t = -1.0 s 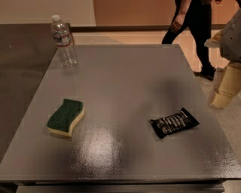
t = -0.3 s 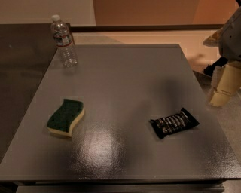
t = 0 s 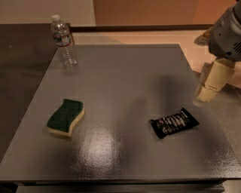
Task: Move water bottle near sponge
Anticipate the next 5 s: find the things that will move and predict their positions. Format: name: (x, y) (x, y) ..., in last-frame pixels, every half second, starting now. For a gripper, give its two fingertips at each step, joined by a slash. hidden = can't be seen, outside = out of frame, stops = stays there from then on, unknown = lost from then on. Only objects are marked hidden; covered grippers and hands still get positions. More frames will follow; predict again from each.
robot gripper: (198, 103)/(195, 41) (170, 94)/(172, 40) (142, 83)/(149, 34) (119, 72)/(130, 28) (101, 64)/(115, 25) (85, 59)/(101, 24) (70, 56)/(87, 24) (60, 55)/(77, 24) (52, 53)/(69, 25) (50, 48)/(65, 26) (53, 41)/(60, 31)

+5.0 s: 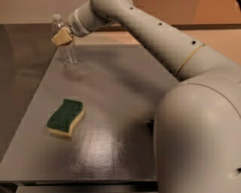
clear plastic water bottle: (64, 41) (67, 38) (73, 41) (80, 46) (89, 54) (94, 61) (93, 66) (88, 70) (86, 74) (85, 76) (84, 78)
robot gripper: (53, 41)/(60, 31) (56, 37)/(62, 27) (63, 38)/(69, 28) (71, 44)/(77, 32) (80, 53)/(85, 40) (85, 61)/(90, 47) (84, 68)/(90, 52) (79, 73)/(85, 56) (77, 78)/(82, 60) (76, 80)/(81, 63) (75, 83)/(80, 64)

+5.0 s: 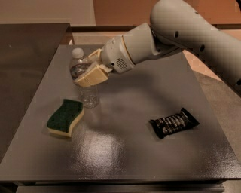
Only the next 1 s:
robot gripper: (75, 83)/(80, 64) (76, 86)/(81, 60) (79, 98)/(85, 51)

